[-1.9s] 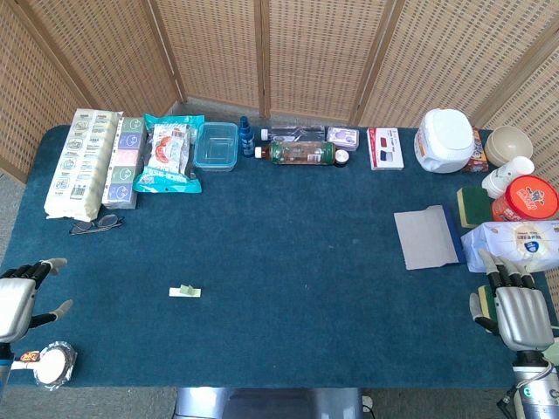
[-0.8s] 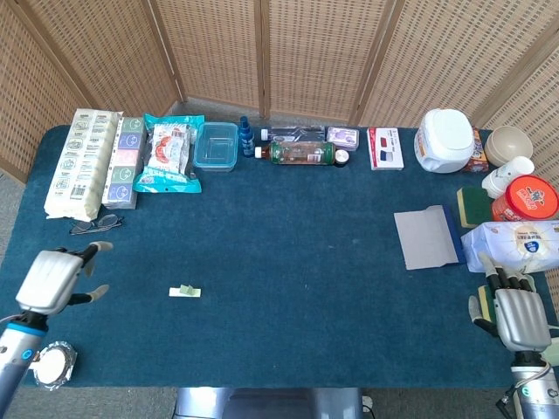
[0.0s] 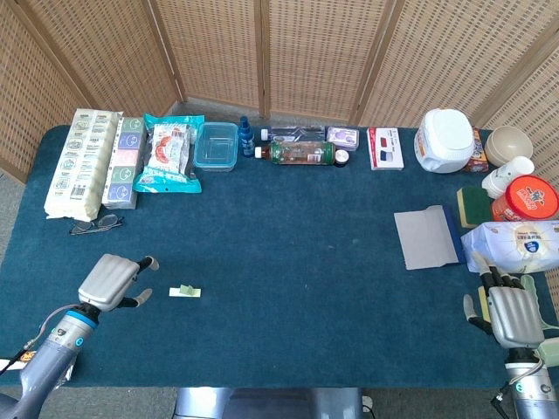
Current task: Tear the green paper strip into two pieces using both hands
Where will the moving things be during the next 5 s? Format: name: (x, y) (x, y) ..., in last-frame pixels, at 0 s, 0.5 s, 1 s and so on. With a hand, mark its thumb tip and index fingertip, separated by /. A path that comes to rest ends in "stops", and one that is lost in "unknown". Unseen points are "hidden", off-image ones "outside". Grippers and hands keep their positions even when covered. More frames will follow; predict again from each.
left robot hand: (150, 291)/(156, 267) (163, 296)/(162, 277) (163, 295)/(169, 272) (162, 295)/(171, 274) (166, 298)/(174, 279) (172, 299)/(181, 282) (176, 299)/(183, 283) stops
right robot hand: (466, 296)/(473, 253) (469, 300)/(477, 257) (469, 299)/(477, 256) (471, 300)/(478, 256) (473, 301)/(481, 258) (474, 303)/(483, 259) (477, 304)/(486, 261) (478, 305)/(489, 262) (479, 305)/(491, 263) stops

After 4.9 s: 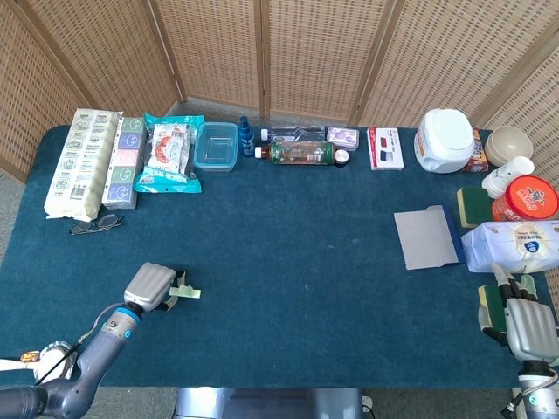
green paper strip: (185, 292) (186, 292) (187, 281) (195, 270) (222, 263) (252, 264) (268, 269) (271, 273) (273, 276) stops
small green paper slip: (187, 290) (188, 290) (189, 280) (198, 269) (225, 263) (256, 265) (272, 270) (275, 274) (277, 278) (277, 281) (278, 283)
left robot hand: (176, 297)/(182, 285) (177, 297)/(183, 284) (177, 285)/(183, 273) (185, 273)/(192, 262) (211, 263)/(220, 255) (241, 262)/(251, 255) (257, 265)/(267, 259) (260, 269)/(271, 263) (263, 272)/(273, 266) (265, 274)/(275, 268) (265, 276)/(275, 269)
right robot hand: (481, 306)/(493, 264) (484, 308)/(496, 264) (473, 304)/(485, 260) (448, 297)/(455, 254) (400, 288)/(401, 245) (361, 283)/(357, 245) (339, 285)/(334, 248) (323, 290)/(318, 254) (304, 297)/(296, 272) (290, 301)/(281, 276) (286, 301)/(276, 273)

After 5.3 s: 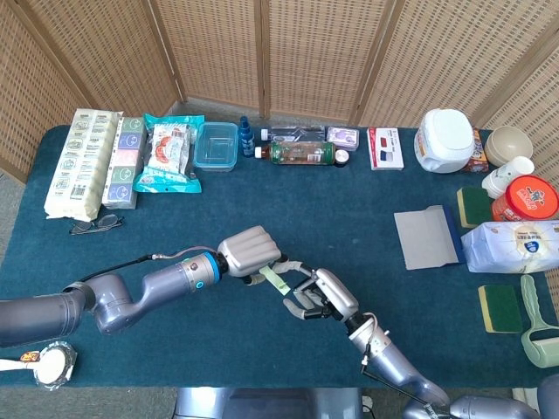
right robot hand: (285, 300)/(273, 269) (288, 295)/(273, 268) (293, 292)/(277, 269) (295, 291)/(276, 268) (292, 293)/(276, 267) (290, 295)/(275, 269) (292, 294)/(277, 272) (292, 293)/(279, 277) (291, 292)/(282, 284) (291, 292)/(284, 289) (291, 291)/(285, 292)

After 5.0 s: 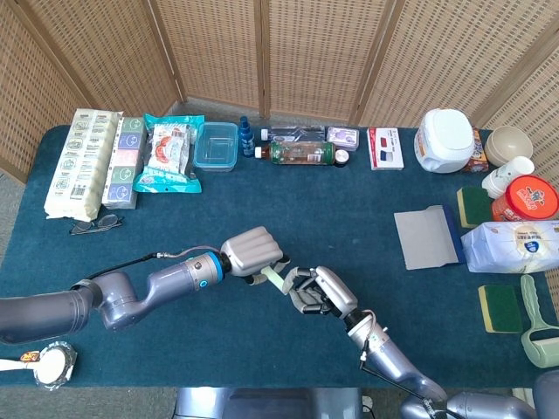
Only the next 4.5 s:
green paper strip: (275, 280) (272, 279) (264, 277) (254, 271) (249, 260) (251, 249) stops
small green paper slip: (282, 286) (284, 285) (290, 285) (295, 287) (287, 283) stops
left robot hand: (266, 277)/(276, 271) (263, 276)/(271, 270) (254, 274)/(263, 268) (244, 268)/(253, 262) (239, 258)/(248, 251) (237, 254)/(256, 238) (211, 248)/(232, 221) (145, 264)/(156, 231) (86, 294)/(88, 258) (79, 303)/(79, 266)
right robot hand: (291, 291)/(285, 292) (293, 290)/(287, 289) (298, 289)/(292, 288) (305, 286)/(297, 279) (317, 282)/(304, 260) (332, 275)/(318, 245) (349, 268)/(339, 234) (376, 264)/(370, 228) (409, 271)/(408, 233) (425, 282)/(424, 241)

